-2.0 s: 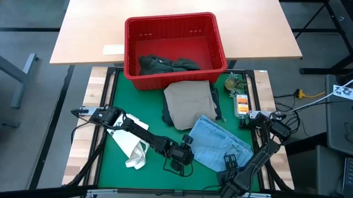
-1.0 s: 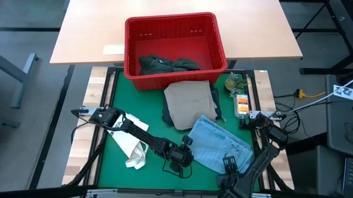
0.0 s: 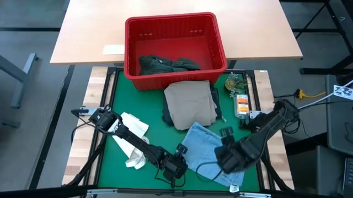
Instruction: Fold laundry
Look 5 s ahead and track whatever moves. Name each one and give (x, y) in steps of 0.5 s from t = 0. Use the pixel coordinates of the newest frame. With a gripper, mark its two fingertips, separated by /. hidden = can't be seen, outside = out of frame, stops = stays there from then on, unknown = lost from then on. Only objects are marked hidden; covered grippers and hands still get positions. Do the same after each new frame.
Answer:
folded light blue jeans: (214, 156) (214, 156) (214, 156) (214, 156) (214, 156) (214, 156) (214, 157) (213, 158) (211, 157) (209, 152) (207, 144)
left gripper: (188, 161)/(183, 157) (188, 161)/(183, 156) (188, 161)/(183, 156) (188, 161)/(183, 156) (188, 161)/(183, 156) (188, 161)/(183, 156) (188, 161)/(183, 157) (186, 160)/(184, 158) (185, 159)/(183, 157) (185, 157)/(183, 156) (185, 154)/(183, 152)
right gripper: (222, 156)/(227, 148) (221, 148)/(224, 139) (221, 142)/(222, 132) (221, 142)/(223, 133) (221, 142)/(223, 132) (220, 141)/(222, 133) (219, 141)/(221, 136) (219, 141)/(220, 139) (217, 140)/(218, 138) (217, 136)/(218, 134) (217, 131)/(218, 128)

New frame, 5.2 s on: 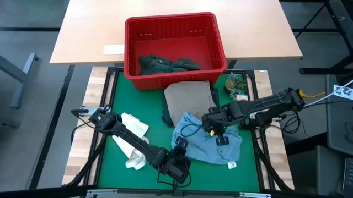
folded light blue jeans: (206, 140) (202, 122) (202, 109) (200, 104) (198, 101) stops
left gripper: (185, 152)/(183, 150) (184, 139)/(182, 138) (185, 126)/(183, 125) (183, 121)/(180, 120) (180, 117)/(178, 116) (179, 115)/(174, 114) (178, 115)/(171, 113) (176, 112)/(167, 110) (176, 107)/(175, 97) stops
right gripper: (217, 128)/(218, 126) (213, 111)/(214, 109) (213, 97)/(214, 95) (207, 91)/(208, 89) (203, 88)/(204, 85) (202, 86)/(204, 82) (201, 84)/(206, 79) (204, 81)/(210, 75) (216, 83)/(219, 74) (213, 98)/(215, 89) (216, 98)/(217, 90)

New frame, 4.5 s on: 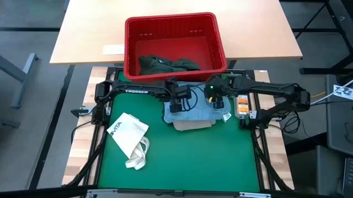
left gripper: (176, 103)/(175, 94) (176, 105)/(175, 96) (176, 106)/(175, 99) (175, 108)/(175, 102) (174, 112)/(172, 108) (172, 116)/(170, 114) (172, 118)/(169, 116) (177, 110)/(176, 107) (177, 101)/(176, 98) (175, 96)/(174, 93) (174, 91)/(173, 89)
right gripper: (213, 98)/(215, 89) (216, 98)/(217, 90) (219, 97)/(220, 91) (221, 100)/(221, 95) (220, 107)/(221, 103) (220, 114)/(220, 111) (218, 116)/(218, 114) (216, 109)/(216, 107) (215, 101)/(215, 99) (213, 97)/(213, 95) (210, 94)/(210, 92)

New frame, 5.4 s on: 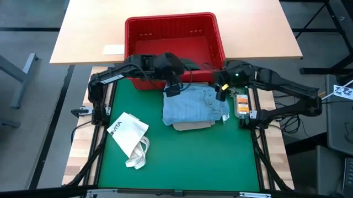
dark green garment: (168, 65) (168, 65) (168, 65) (168, 65) (168, 65) (168, 65) (169, 63) (169, 61) (179, 43) (175, 69) (178, 91)
left gripper: (175, 79)/(173, 75) (179, 68)/(174, 62) (171, 56)/(164, 51) (166, 57)/(157, 53) (164, 62)/(156, 59) (162, 59)/(156, 56) (161, 54)/(157, 52) (160, 48)/(158, 47) (174, 20)/(172, 18) (175, 42)/(175, 40) (180, 75)/(181, 72)
right gripper: (211, 86)/(211, 84) (212, 73)/(212, 70) (212, 72)/(212, 70) (212, 72)/(212, 70) (212, 73)/(212, 71) (212, 73)/(212, 71) (212, 73)/(212, 71) (212, 73)/(212, 71) (212, 73)/(212, 71) (213, 67)/(213, 65) (213, 90)/(214, 84)

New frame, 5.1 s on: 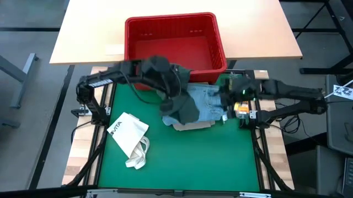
dark green garment: (179, 95) (179, 96) (179, 96) (179, 96) (182, 95) (189, 92) (193, 93) (194, 94) stops
left gripper: (181, 81)/(182, 79) (183, 97)/(184, 95) (183, 98)/(184, 96) (183, 98)/(184, 96) (182, 98)/(183, 96) (180, 99)/(181, 96) (173, 101)/(176, 91) (170, 110)/(173, 98) (175, 119)/(176, 109) (173, 116)/(174, 109) (171, 113)/(172, 109)
right gripper: (213, 96)/(214, 90) (206, 127)/(206, 117) (197, 129)/(199, 119) (192, 128)/(195, 119) (198, 120)/(200, 116) (220, 107)/(221, 104) (231, 98)/(231, 96) (233, 95)/(234, 93) (233, 95)/(234, 93) (237, 94)/(237, 92) (240, 93)/(240, 90)

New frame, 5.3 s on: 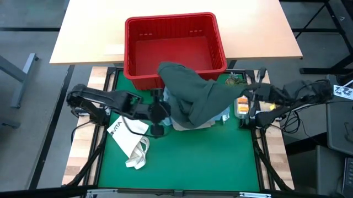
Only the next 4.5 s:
dark green garment: (197, 95) (202, 92) (205, 96) (197, 111) (185, 130) (188, 141) (190, 152) (188, 160) (188, 171) (186, 157)
left gripper: (170, 111)/(171, 109) (157, 90)/(157, 88) (144, 75)/(143, 73) (134, 86)/(134, 84) (125, 109)/(125, 107) (115, 121)/(116, 119) (108, 132)/(109, 129) (108, 143)/(109, 141) (109, 152)/(110, 150) (117, 122)/(118, 120)
right gripper: (242, 92)/(242, 90) (255, 81)/(256, 79) (267, 76)/(267, 74) (259, 91)/(259, 88) (243, 119)/(243, 117) (259, 134)/(258, 132) (270, 148)/(269, 146) (266, 164)/(265, 162) (274, 176)/(273, 173) (268, 150)/(267, 148)

